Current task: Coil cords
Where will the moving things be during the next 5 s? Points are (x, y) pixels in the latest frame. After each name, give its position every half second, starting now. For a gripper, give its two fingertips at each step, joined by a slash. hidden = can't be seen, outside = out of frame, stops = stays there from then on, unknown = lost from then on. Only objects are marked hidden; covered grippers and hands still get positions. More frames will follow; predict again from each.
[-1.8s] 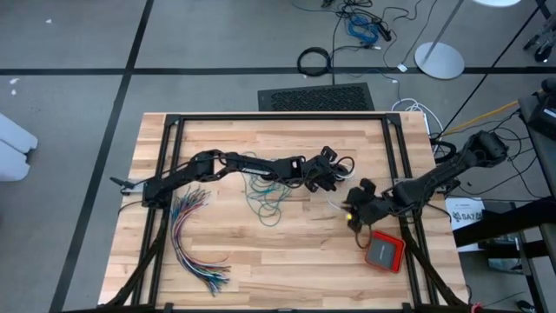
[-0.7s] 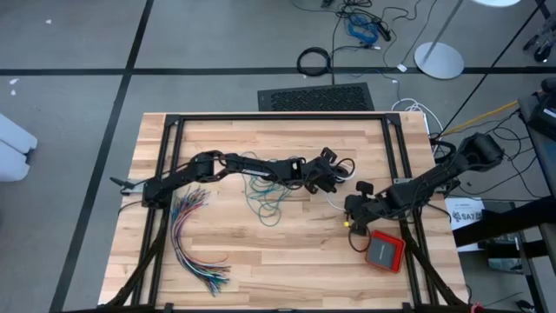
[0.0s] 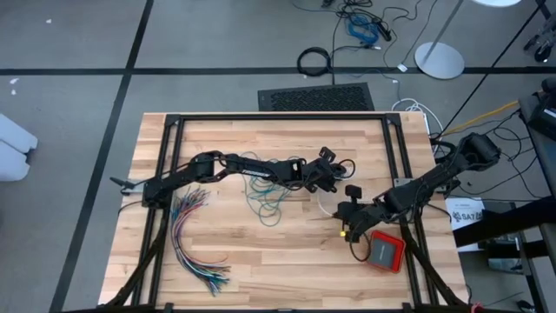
black spool: (334, 174) (332, 170) (332, 163) (334, 162) (337, 158) (339, 153) (333, 159) (324, 162) (315, 158) (305, 154) (301, 148)
white cord: (333, 183) (336, 181) (339, 176) (338, 175) (339, 171) (342, 171) (339, 179) (332, 182) (326, 180) (319, 178) (314, 170)
robot's left gripper: (330, 165)/(330, 165) (329, 162)/(329, 162) (328, 155)/(328, 155) (329, 156)/(329, 156) (333, 153)/(333, 153) (332, 142)/(332, 142) (325, 149)/(325, 149) (314, 155)/(314, 155) (300, 140)/(300, 140) (297, 144)/(297, 144) (291, 141)/(291, 141)
robot's right gripper: (333, 217)/(333, 217) (347, 213)/(347, 213) (357, 215)/(357, 215) (349, 214)/(349, 214) (351, 212)/(351, 212) (356, 221)/(356, 221) (363, 236)/(363, 236) (366, 240)/(366, 240) (365, 247)/(365, 247) (368, 231)/(368, 231) (364, 211)/(364, 211)

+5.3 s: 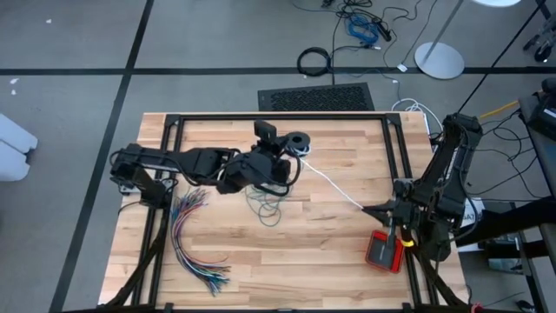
black spool: (298, 144) (300, 156) (301, 169) (318, 179) (331, 181) (342, 177) (353, 174) (347, 161) (344, 152) (340, 152) (334, 154)
white cord: (312, 165) (311, 169) (311, 173) (323, 180) (334, 181) (344, 178) (354, 176) (348, 164) (346, 154) (341, 154) (335, 157)
robot's left gripper: (287, 135)/(287, 135) (289, 148)/(289, 148) (292, 158)/(292, 158) (305, 167)/(305, 167) (327, 173)/(327, 173) (338, 167)/(338, 167) (343, 166)/(343, 166) (338, 154)/(338, 154) (333, 144)/(333, 144) (331, 146)/(331, 146) (325, 147)/(325, 147)
robot's right gripper: (363, 209)/(363, 209) (360, 194)/(360, 194) (360, 178)/(360, 178) (355, 172)/(355, 172) (340, 173)/(340, 173) (321, 179)/(321, 179) (319, 182)/(319, 182) (320, 181)/(320, 181) (320, 179)/(320, 179) (323, 176)/(323, 176) (336, 174)/(336, 174)

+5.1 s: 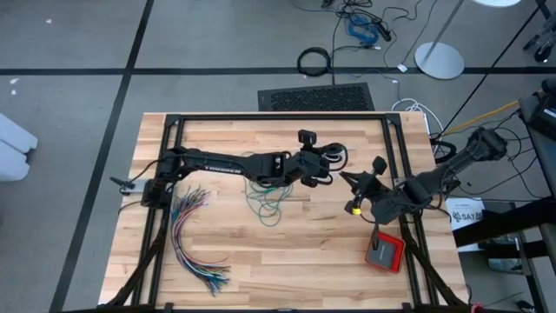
black spool: (333, 154) (328, 157) (344, 164) (353, 163) (359, 161) (357, 159) (354, 156) (354, 157) (356, 167) (357, 175) (348, 166)
white cord: (334, 157) (334, 160) (346, 164) (353, 162) (360, 160) (358, 158) (356, 156) (355, 157) (358, 167) (360, 175) (351, 166)
robot's left gripper: (323, 148)/(323, 148) (319, 149)/(319, 149) (337, 161)/(337, 161) (346, 157)/(346, 157) (350, 156)/(350, 156) (350, 154)/(350, 154) (346, 153)/(346, 153) (346, 154)/(346, 154) (347, 162)/(347, 162) (348, 171)/(348, 171) (339, 154)/(339, 154)
robot's right gripper: (340, 173)/(340, 173) (355, 167)/(355, 167) (359, 162)/(359, 162) (354, 162)/(354, 162) (351, 165)/(353, 163) (350, 169)/(352, 167) (349, 178)/(350, 176) (360, 182)/(361, 180) (365, 178)/(369, 174) (365, 177)/(369, 173) (358, 177)/(362, 172)

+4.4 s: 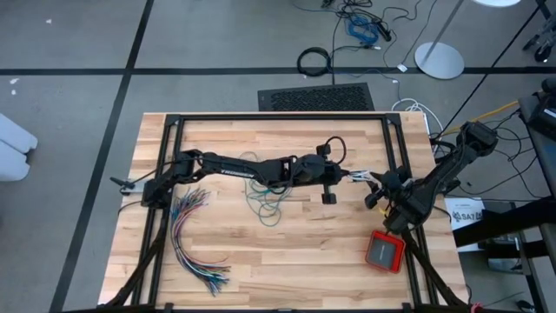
black spool: (359, 177) (350, 167) (341, 158) (336, 155) (335, 158) (334, 162) (330, 160) (317, 155) (303, 149) (291, 145) (283, 143)
white cord: (361, 177) (352, 167) (343, 158) (338, 155) (336, 158) (336, 162) (331, 160) (318, 155) (303, 149) (292, 145) (284, 144)
robot's left gripper: (348, 171)/(348, 171) (342, 158)/(342, 158) (327, 147)/(327, 147) (325, 148)/(325, 148) (325, 152)/(325, 152) (325, 157)/(325, 157) (321, 153)/(321, 153) (316, 152)/(316, 152) (295, 147)/(295, 147) (282, 144)/(282, 144) (277, 145)/(277, 145)
robot's right gripper: (365, 177)/(370, 173) (359, 176)/(363, 172) (358, 174)/(362, 170) (357, 166)/(361, 163) (354, 163)/(359, 160) (346, 163)/(350, 159) (345, 160)/(345, 160) (331, 153)/(331, 153) (304, 146)/(304, 146) (289, 144)/(289, 144) (281, 147)/(281, 147)

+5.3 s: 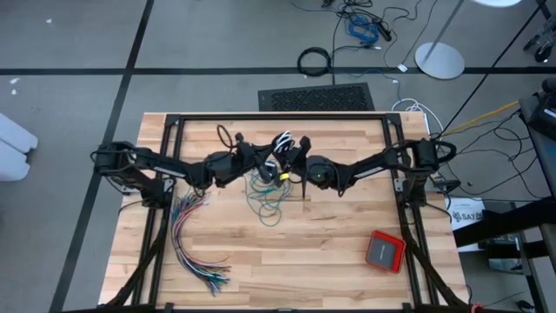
black spool: (282, 143) (281, 150) (281, 156) (282, 159) (283, 163) (282, 167) (277, 172) (278, 168) (283, 160) (288, 152) (298, 151)
white cord: (283, 144) (281, 151) (281, 157) (282, 158) (282, 162) (281, 166) (278, 169) (280, 166) (286, 159) (292, 152) (302, 151)
robot's left gripper: (276, 145)/(276, 145) (273, 148)/(273, 148) (275, 153)/(275, 153) (275, 154)/(275, 154) (276, 160)/(276, 160) (278, 168)/(278, 168) (272, 168)/(272, 168) (271, 163)/(271, 163) (269, 153)/(269, 153) (279, 147)/(279, 147) (293, 144)/(293, 144)
robot's right gripper: (271, 149)/(271, 149) (273, 157)/(273, 157) (270, 168)/(271, 166) (269, 178)/(272, 173) (268, 180)/(271, 175) (269, 180)/(272, 175) (267, 182)/(269, 177) (266, 185)/(269, 180) (278, 206)/(280, 200) (289, 220)/(292, 214) (294, 228)/(297, 222)

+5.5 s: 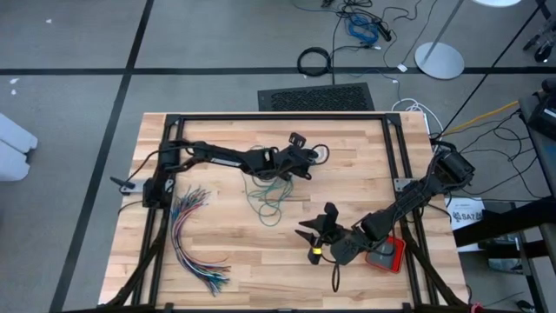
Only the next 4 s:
robot's left gripper: (303, 150)/(303, 150) (310, 151)/(309, 152) (313, 147)/(309, 154) (306, 154)/(304, 164) (299, 198)/(296, 209) (282, 196)/(283, 208) (267, 193)/(269, 204) (265, 188)/(269, 199) (266, 198)/(268, 210)
robot's right gripper: (296, 230)/(299, 223) (298, 234)/(300, 227) (305, 234)/(308, 228) (308, 234)/(311, 228) (308, 234)/(311, 227) (308, 229)/(311, 222) (302, 206)/(305, 200) (281, 213)/(282, 206) (281, 200)/(283, 194)

